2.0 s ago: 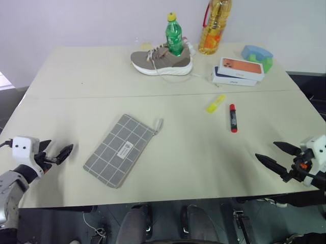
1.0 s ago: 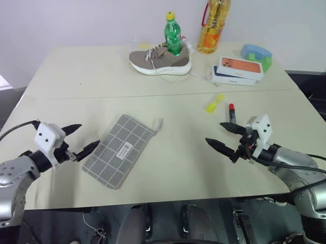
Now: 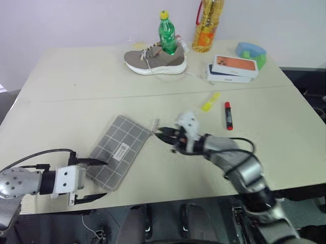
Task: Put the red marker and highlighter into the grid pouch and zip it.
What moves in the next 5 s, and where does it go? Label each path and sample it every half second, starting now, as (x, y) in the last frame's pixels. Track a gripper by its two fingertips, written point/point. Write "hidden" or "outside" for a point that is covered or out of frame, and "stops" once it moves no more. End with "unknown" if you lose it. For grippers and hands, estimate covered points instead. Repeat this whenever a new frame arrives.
gray grid zipper pouch: (116, 152) (116, 152) (116, 152) (117, 149) (118, 148) (118, 146) (118, 145) (130, 136) (150, 127) (151, 127) (173, 116)
left gripper: (108, 164)/(107, 193) (107, 165)/(105, 194) (112, 162)/(109, 190) (114, 155)/(112, 183) (115, 154)/(113, 178) (116, 156)/(114, 170) (116, 157)/(115, 163) (126, 147)/(124, 151) (141, 134)/(140, 137) (142, 134)/(141, 138) (166, 124)/(166, 127)
right gripper: (158, 129)/(154, 134) (155, 127)/(153, 130) (155, 127)/(153, 130) (154, 126)/(153, 129) (155, 124)/(153, 127) (148, 127)/(147, 129) (141, 129)/(140, 131) (158, 121)/(152, 126) (182, 114)/(171, 121) (181, 116)/(179, 117) (177, 121)/(175, 123)

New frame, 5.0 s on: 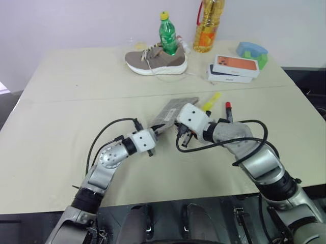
gray grid zipper pouch: (173, 116) (181, 110) (169, 103) (168, 108) (168, 110) (168, 112) (168, 113) (169, 116) (172, 123) (173, 127) (160, 111)
red-capped marker: (230, 116) (230, 116) (233, 117) (227, 114) (218, 110) (211, 107) (211, 106) (211, 112) (204, 120) (185, 129) (173, 110)
left gripper: (166, 124)/(166, 127) (171, 118)/(172, 120) (162, 112)/(164, 114) (161, 116)/(162, 118) (160, 118)/(161, 120) (158, 120)/(160, 123) (158, 121)/(160, 123) (159, 124)/(160, 127) (159, 131)/(160, 134) (159, 132)/(159, 136) (148, 120)/(149, 122)
right gripper: (177, 121)/(175, 123) (174, 122)/(172, 124) (218, 98)/(205, 104) (233, 106)/(221, 109) (227, 107)/(220, 111) (222, 108)/(220, 113) (223, 107)/(220, 112) (222, 111)/(220, 117) (214, 117)/(213, 124) (196, 115)/(191, 127) (213, 80)/(197, 98)

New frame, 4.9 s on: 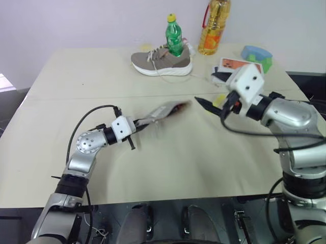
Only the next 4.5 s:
gray grid zipper pouch: (162, 112) (154, 106) (155, 107) (157, 105) (166, 111) (175, 119) (176, 126) (181, 104) (184, 101) (182, 108)
yellow highlighter: (215, 103) (214, 102) (212, 102) (224, 97) (206, 104) (197, 117) (191, 128) (197, 99) (199, 93) hidden
left gripper: (149, 120)/(150, 123) (144, 116)/(145, 119) (145, 118)/(147, 121) (146, 115)/(148, 118) (155, 118)/(157, 121) (160, 126)/(161, 128) (162, 131)/(162, 134) (169, 110)/(171, 113) (173, 107)/(175, 109) (168, 114)/(170, 116)
right gripper: (211, 74)/(194, 97) (221, 101)/(208, 101) (214, 103)/(209, 103) (226, 100)/(222, 101) (213, 103)/(210, 110) (203, 113)/(202, 122) (187, 120)/(186, 134) (200, 100)/(189, 118) (182, 106)/(178, 112) (207, 100)/(205, 102)

